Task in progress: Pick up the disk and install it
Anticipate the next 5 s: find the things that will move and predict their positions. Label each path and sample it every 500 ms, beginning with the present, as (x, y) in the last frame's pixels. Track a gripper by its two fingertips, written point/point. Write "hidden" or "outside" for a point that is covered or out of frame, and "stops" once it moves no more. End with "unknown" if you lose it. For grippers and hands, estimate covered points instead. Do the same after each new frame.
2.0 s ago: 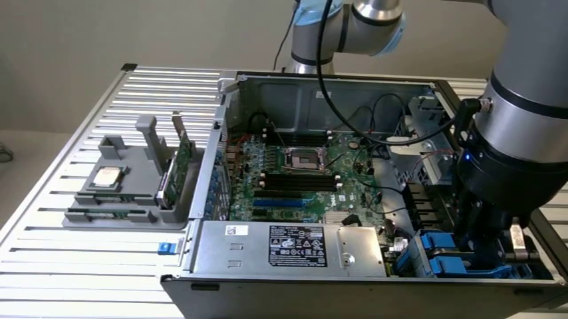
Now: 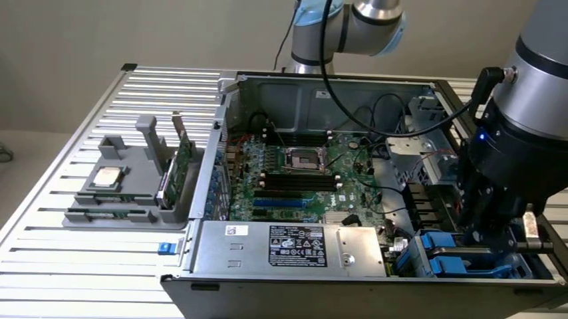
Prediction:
gripper: (472, 240)/(466, 225) (478, 237)/(472, 222) (483, 228)/(482, 226) (490, 226)/(490, 226) (489, 227)/(489, 226) (490, 228)/(490, 227) (491, 229)/(490, 228) (488, 230)/(488, 229) (487, 230)/(487, 230) stops

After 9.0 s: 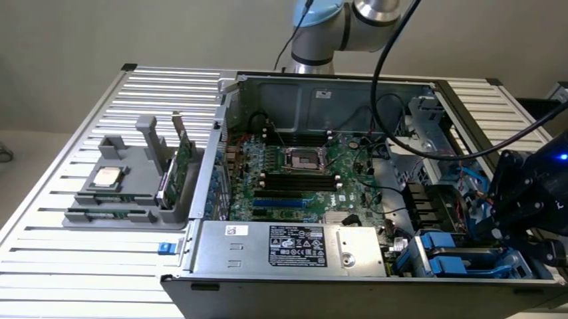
gripper: (483, 234)/(483, 233) (481, 235)/(481, 235) (480, 236)/(479, 235) (478, 234)/(478, 233) (479, 227)/(479, 226) (486, 219)/(485, 219) (487, 216)/(487, 215) (483, 215)/(483, 215) (468, 216)/(468, 215) (449, 216)/(449, 215) (439, 215)/(439, 215)

